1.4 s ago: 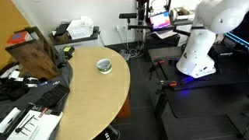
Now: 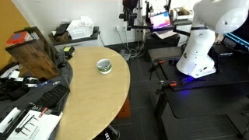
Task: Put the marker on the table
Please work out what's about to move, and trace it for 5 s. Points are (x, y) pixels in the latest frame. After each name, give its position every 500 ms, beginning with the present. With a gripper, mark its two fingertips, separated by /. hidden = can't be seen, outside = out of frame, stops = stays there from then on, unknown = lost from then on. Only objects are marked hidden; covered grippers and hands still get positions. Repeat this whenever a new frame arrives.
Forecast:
gripper: (125, 21)/(128, 30) (108, 40)/(114, 46) (103, 48)/(109, 53) (103, 48)/(109, 54) (101, 51)/(109, 56) (98, 57)/(106, 61) (100, 63)/(103, 64) (102, 64)/(104, 65) (102, 65)/(104, 66) (102, 67)/(103, 67) (100, 59)/(102, 60)

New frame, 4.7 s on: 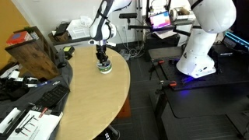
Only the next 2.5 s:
white marker with blue cap: (104, 65) (104, 60) (107, 69) (103, 75) (103, 79) (102, 79)
gripper: (102, 65)/(103, 66) (101, 59)/(103, 60) (105, 69)/(107, 70) (101, 76)/(102, 78) (101, 78)/(103, 80) (96, 69)/(101, 72)

